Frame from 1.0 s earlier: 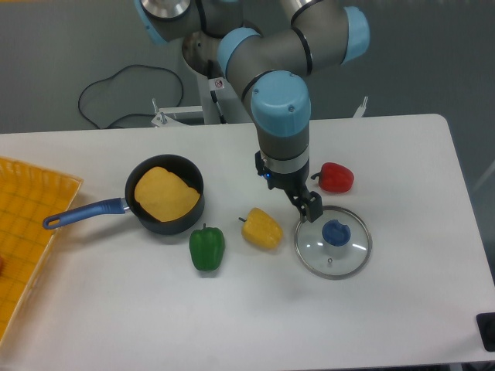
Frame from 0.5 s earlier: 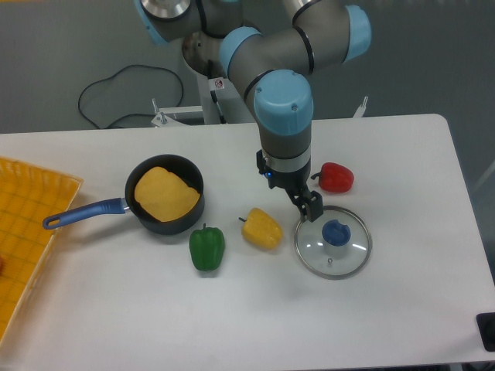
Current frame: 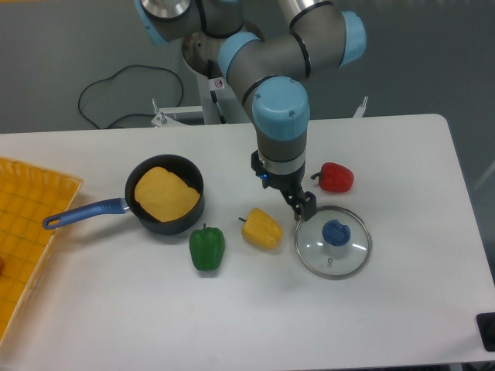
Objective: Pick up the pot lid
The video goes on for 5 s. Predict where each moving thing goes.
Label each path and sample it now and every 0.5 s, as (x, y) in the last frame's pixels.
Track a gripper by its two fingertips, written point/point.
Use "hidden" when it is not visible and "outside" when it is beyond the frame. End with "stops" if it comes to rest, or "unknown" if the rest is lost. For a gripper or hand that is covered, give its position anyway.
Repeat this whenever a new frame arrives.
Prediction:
gripper: (297, 216)/(269, 186) (298, 219)/(267, 191) (323, 223)/(287, 199) (349, 231)/(312, 209) (353, 242)/(317, 220) (357, 243)/(321, 221) (357, 246)/(321, 224) (357, 245)/(321, 224) (358, 246)/(322, 224) (362, 244)/(325, 223) (362, 252)/(326, 229)

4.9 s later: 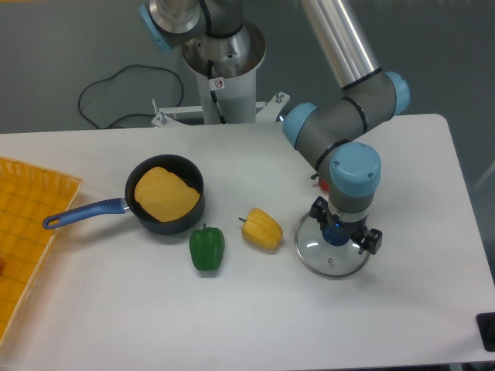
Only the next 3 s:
gripper: (361, 250)/(324, 229) (356, 253)/(321, 230) (354, 249)/(319, 226) (355, 248)/(320, 226) (351, 246)/(321, 227) (343, 240)/(328, 231) (347, 239)/(332, 230)

